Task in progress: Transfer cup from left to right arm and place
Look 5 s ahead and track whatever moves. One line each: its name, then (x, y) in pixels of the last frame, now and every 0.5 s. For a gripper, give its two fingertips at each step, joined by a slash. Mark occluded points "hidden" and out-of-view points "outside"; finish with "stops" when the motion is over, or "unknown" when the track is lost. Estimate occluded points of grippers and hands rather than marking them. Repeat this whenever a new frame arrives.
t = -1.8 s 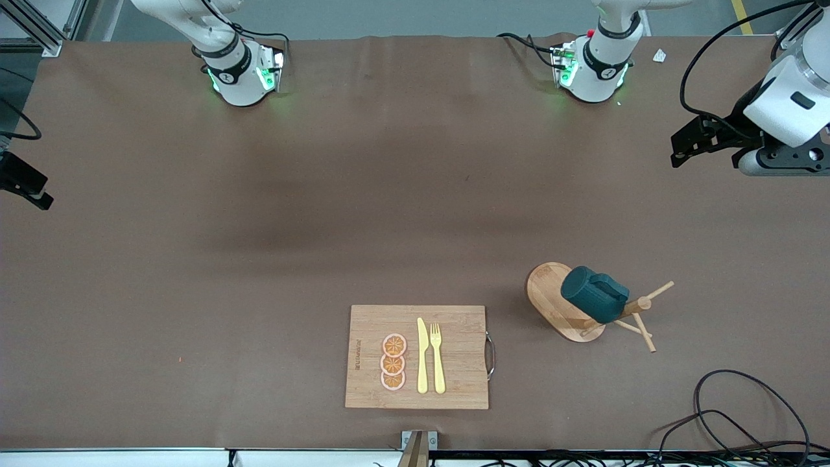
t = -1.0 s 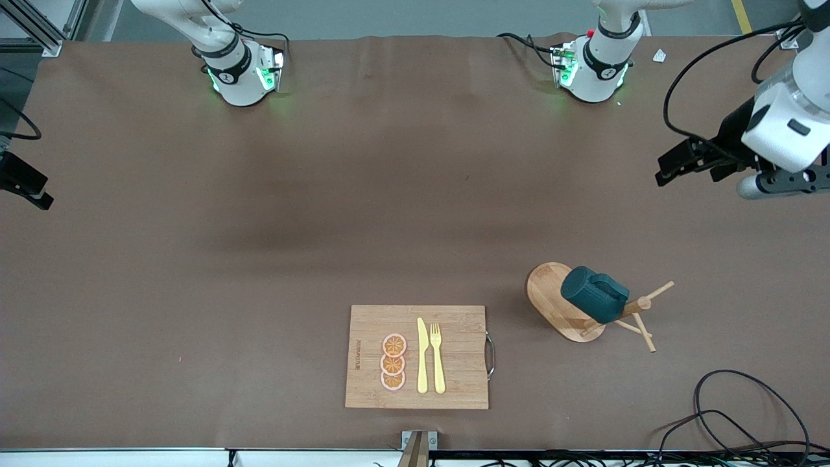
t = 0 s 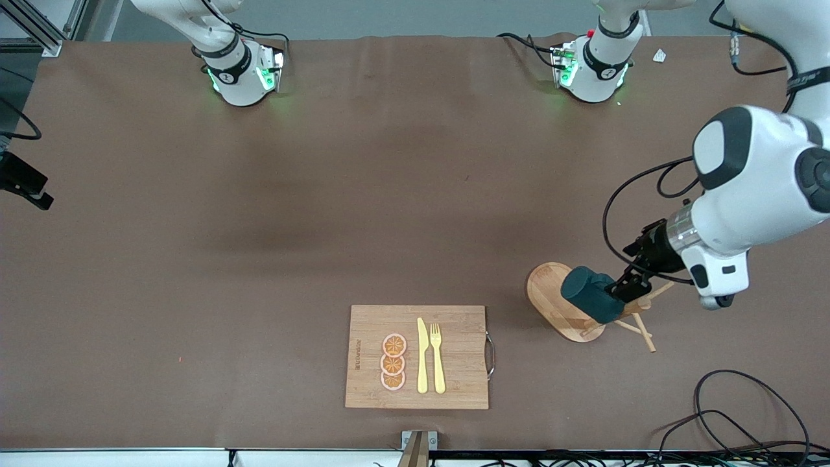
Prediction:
dark teal cup: (595, 294) (595, 294) (595, 294) (595, 294) (595, 294) (584, 287) (542, 275) (484, 267) (426, 259) (413, 252) (403, 245)
robot's left gripper: (609, 291)/(626, 255) (597, 310)/(608, 273) (588, 314)/(597, 277) (584, 315)/(593, 278) (586, 314)/(593, 282) (586, 309)/(594, 276) (518, 277)/(540, 251) (447, 271)/(475, 252) (404, 259)/(434, 247) (382, 256)/(414, 250) (366, 244)/(397, 241)

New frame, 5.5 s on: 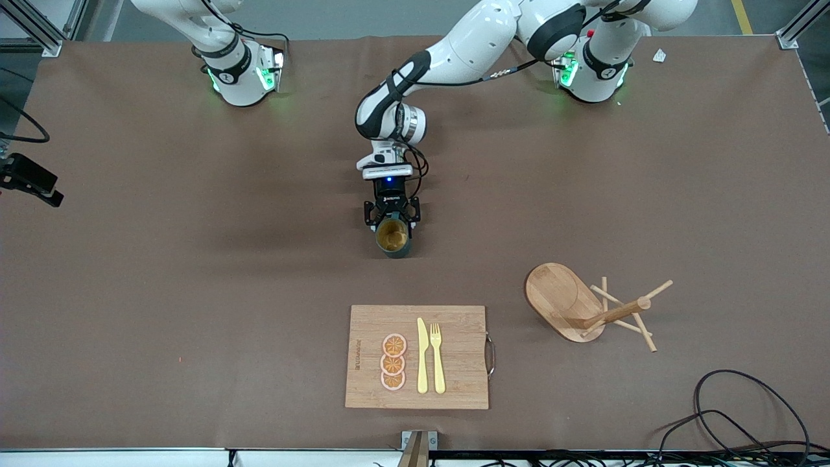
robot's left gripper: (380, 240)/(409, 238) (378, 240)/(412, 237) (360, 220)/(394, 216) (346, 178)/(384, 170) (390, 196)/(430, 179) (487, 241)/(530, 219) (586, 260)/(633, 243) (671, 230)/(723, 220) (718, 175)/(778, 173) (709, 157)/(767, 158) (707, 159)/(764, 161)
robot's right gripper: outside/(58, 202) (6, 200)/(64, 203) (47, 223)/(99, 225) (73, 238)/(121, 240) (122, 233)/(169, 230) (179, 240)/(221, 242) (276, 234)/(313, 247) (352, 234)/(381, 255) (377, 239)/(404, 261) (391, 242)/(412, 260) (400, 250)/(402, 251)

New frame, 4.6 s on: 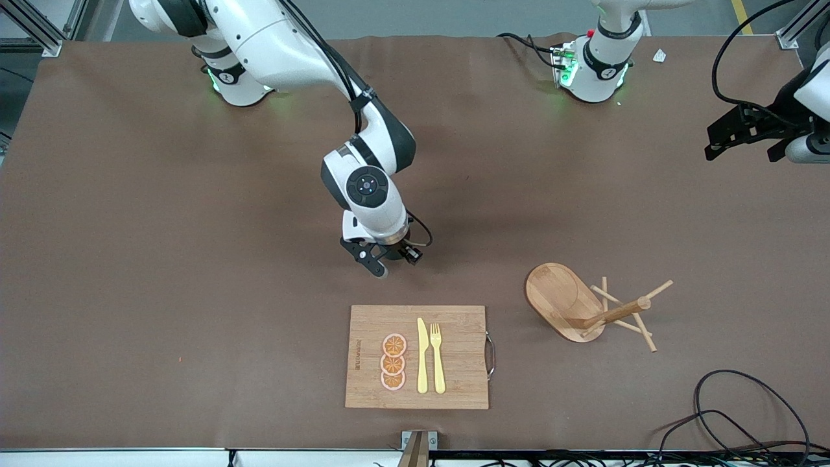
dark teal cup: (393, 237) (392, 238) (316, 271) (238, 282) (210, 280) stops
robot's left gripper: (709, 156)/(766, 158) (706, 159)/(763, 161) (704, 161)/(762, 163) (703, 161)/(760, 163) (703, 161)/(760, 163) (703, 161)/(760, 163) (695, 160)/(753, 163) (685, 160)/(742, 163) (687, 156)/(744, 160) stops
robot's right gripper: (393, 244)/(410, 259) (400, 250)/(402, 251) (338, 273)/(340, 274) (237, 289)/(239, 289) (215, 284)/(216, 284) (202, 281)/(218, 284) (123, 276)/(168, 280) (62, 234)/(114, 237) (22, 216)/(76, 218) (28, 205)/(82, 206) (16, 197)/(72, 199)

